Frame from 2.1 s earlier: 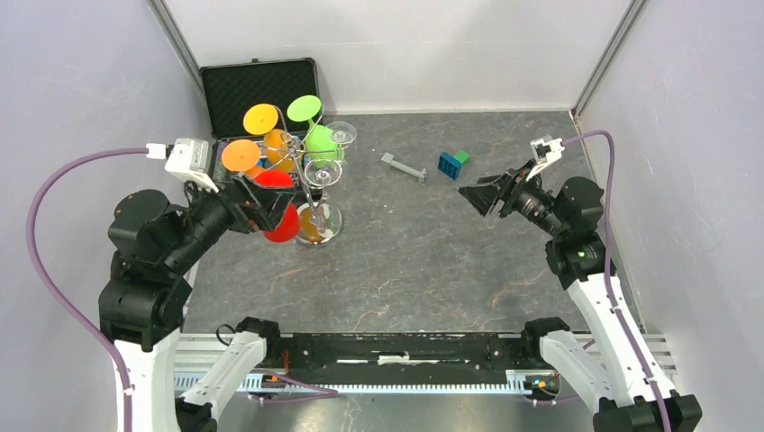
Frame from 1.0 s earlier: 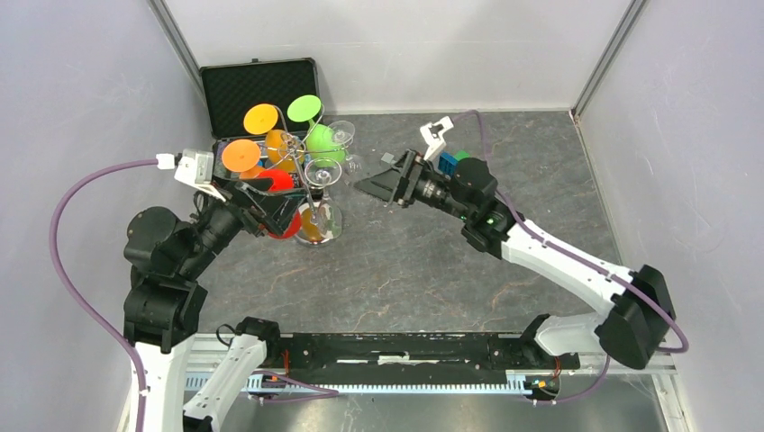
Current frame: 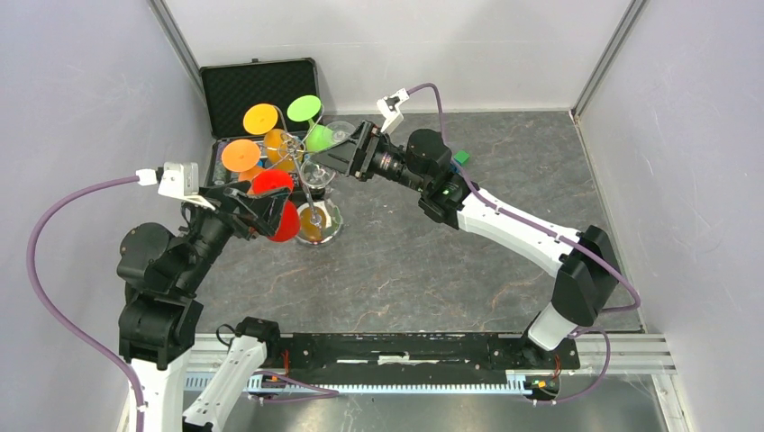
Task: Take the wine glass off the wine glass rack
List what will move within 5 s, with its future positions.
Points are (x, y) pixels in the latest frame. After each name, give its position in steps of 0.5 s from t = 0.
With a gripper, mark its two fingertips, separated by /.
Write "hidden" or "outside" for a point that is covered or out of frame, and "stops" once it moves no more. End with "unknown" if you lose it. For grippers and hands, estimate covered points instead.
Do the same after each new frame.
robot's right gripper: (312, 156)/(325, 159) (340, 166)/(342, 168) (346, 169)/(359, 178) (357, 148)/(376, 161) (333, 164)/(350, 172) (331, 167)/(344, 174) (329, 166)/(331, 167) (334, 163)/(334, 163) (329, 172)/(329, 172) (316, 167)/(316, 167) (321, 153)/(321, 153)

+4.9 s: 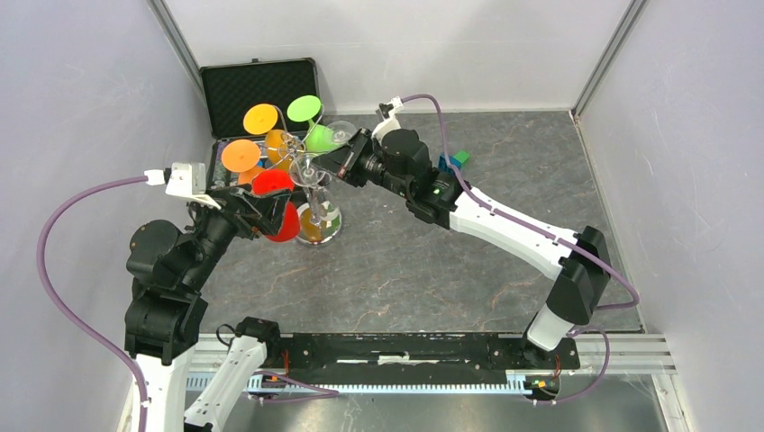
clear champagne flute: (318, 195) (341, 189) (400, 183) (424, 186) (437, 187) (434, 186) (434, 179) (418, 153) (404, 137) (399, 134) (399, 133)
robot's left gripper: (252, 184)/(287, 186) (258, 183)/(293, 186) (304, 169)/(325, 175) (389, 169)/(400, 198) (425, 156)/(433, 189) (444, 169)/(445, 187) (448, 179)/(448, 180) (434, 148)/(434, 148) (398, 102)/(399, 102) stops
robot's right gripper: (317, 158)/(317, 158) (347, 153)/(347, 153) (412, 157)/(412, 157) (451, 155)/(451, 155) (452, 159)/(452, 159) (450, 158)/(450, 158) (448, 151)/(448, 162) (461, 179)/(464, 186) (446, 197)/(443, 196) (445, 187)/(441, 182) (437, 175)/(434, 172)

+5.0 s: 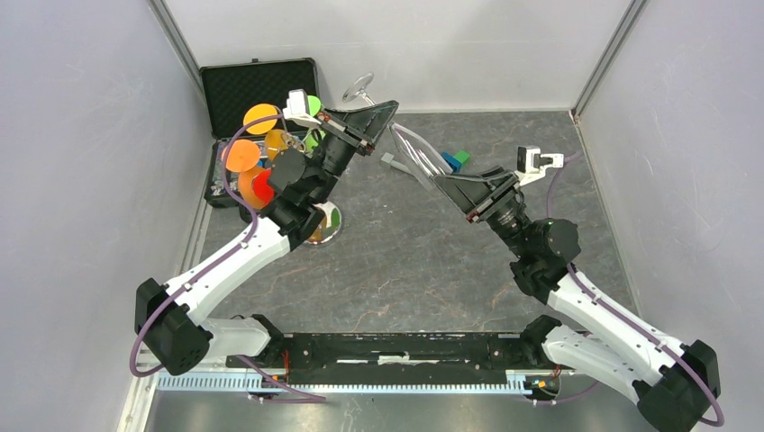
clear champagne flute: (399, 132) (392, 134) (387, 132) (390, 132) (446, 117) (500, 131) (502, 171) (517, 186) stops
robot's left gripper: (395, 101)/(395, 101) (386, 104)/(386, 103) (381, 101)/(381, 101) (381, 115)/(383, 113) (382, 138)/(391, 139) (370, 134)/(393, 144) (375, 155)/(400, 167) (375, 163)/(401, 177) (378, 168)/(404, 183) stops
robot's right gripper: (435, 174)/(432, 172) (430, 170)/(428, 169) (422, 166)/(419, 165) (419, 162)/(419, 162) (455, 136)/(455, 136) (501, 156)/(501, 156) (502, 186)/(502, 186) (512, 195)/(512, 195) (509, 198)/(509, 198) (508, 195)/(509, 194) (506, 187)/(517, 183)

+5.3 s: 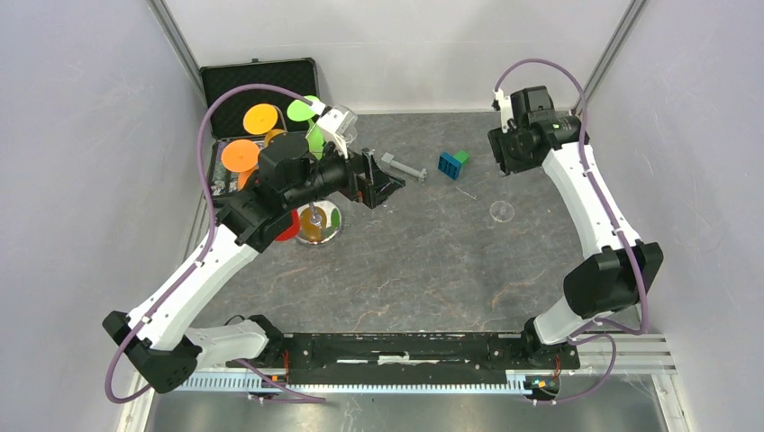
robot's left gripper: (376, 164)/(403, 180) (345, 124)/(376, 133) (316, 121)/(348, 124) (299, 133)/(332, 141) (301, 142)/(333, 152) (301, 144)/(332, 156) stops
robot's right gripper: (503, 172)/(523, 166) (499, 149)/(523, 146) (443, 154)/(456, 157) (379, 136)/(388, 146) (346, 118)/(355, 129) (344, 111)/(351, 117) (344, 121)/(349, 125) (344, 126)/(345, 127) (350, 129)/(350, 129) (352, 131)/(352, 131) (338, 123)/(338, 123)

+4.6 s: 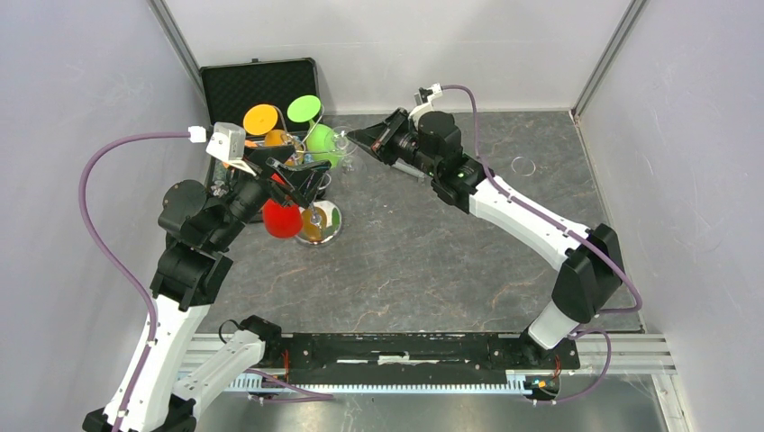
clear wide-bowled wine glass: (346, 155) (332, 148) (335, 137) (370, 139) (392, 146) (402, 153) (403, 155) (401, 155) (398, 148) (385, 124) (378, 115)
robot's left gripper: (296, 146)/(329, 159) (294, 145)/(327, 158) (292, 146)/(326, 159) (294, 147)/(327, 160) (328, 140)/(356, 157) (385, 137)/(401, 175) (404, 138)/(410, 162) (414, 154)/(414, 154) (414, 142)/(414, 143) (387, 91)/(388, 91) (372, 82)/(372, 82)
robot's right gripper: (350, 135)/(350, 135) (335, 121)/(335, 121) (335, 108)/(335, 108) (366, 111)/(366, 111) (405, 119)/(405, 119) (412, 126)/(412, 126) (412, 131)/(412, 131) (411, 130)/(411, 130) (416, 125)/(421, 136) (442, 155)/(449, 153) (418, 158)/(419, 152)

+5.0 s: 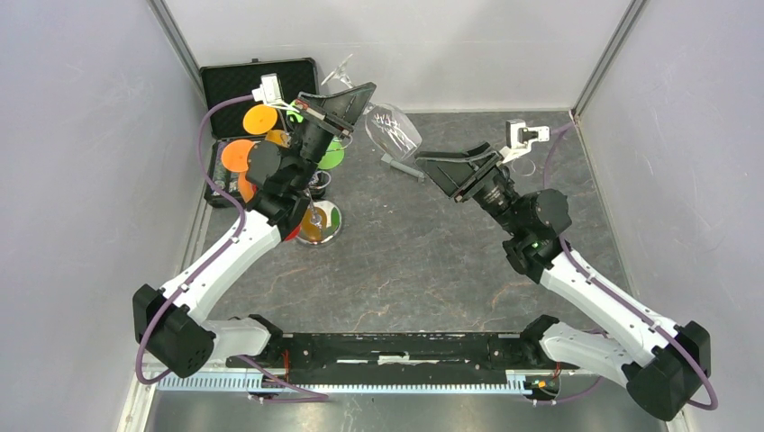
clear wide-bowled wine glass: (377, 115) (380, 117) (381, 118) (382, 117) (388, 114) (444, 105) (462, 169) (464, 192) stops
robot's left gripper: (372, 82)/(372, 82) (374, 85)/(374, 85) (370, 91)/(370, 91) (365, 97)/(365, 96) (364, 110)/(374, 112) (348, 130)/(374, 137) (318, 152)/(350, 161) (298, 165)/(332, 176) (297, 172)/(332, 181) (271, 183)/(309, 192) (257, 187)/(296, 192)
robot's right gripper: (417, 157)/(418, 152) (408, 148)/(406, 144) (400, 147)/(399, 146) (400, 142)/(400, 142) (405, 135)/(405, 135) (451, 114)/(451, 114) (463, 181)/(463, 181) (458, 205)/(458, 205) (460, 208)/(460, 208) (451, 194)/(464, 186) (455, 175)/(471, 166)

